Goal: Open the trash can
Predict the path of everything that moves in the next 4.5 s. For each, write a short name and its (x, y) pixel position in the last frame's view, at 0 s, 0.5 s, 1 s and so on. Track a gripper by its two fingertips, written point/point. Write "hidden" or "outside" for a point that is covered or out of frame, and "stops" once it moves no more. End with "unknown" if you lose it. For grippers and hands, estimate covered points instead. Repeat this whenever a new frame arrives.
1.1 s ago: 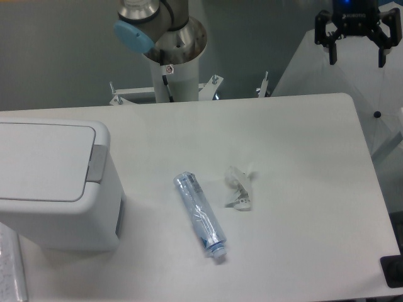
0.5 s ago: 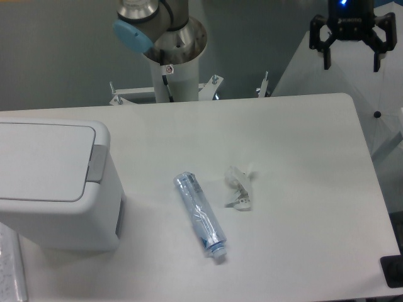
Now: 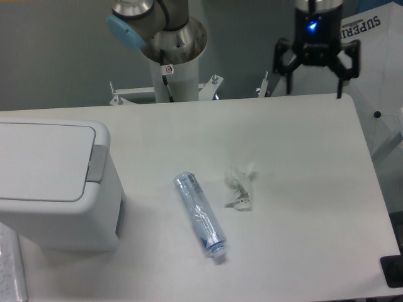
white trash can lid: (44, 162) (44, 162) (44, 162) (44, 162) (44, 162) (44, 162) (44, 162) (44, 162) (26, 144) hidden
gripper: (340, 94)/(293, 90) (280, 121)/(231, 120) (238, 144)/(191, 141) (210, 164)/(161, 161) (192, 176)/(142, 171) (166, 177)/(118, 172) (160, 179)/(112, 175) (155, 184)/(107, 181) (151, 186)/(103, 182) (149, 185)/(102, 182)

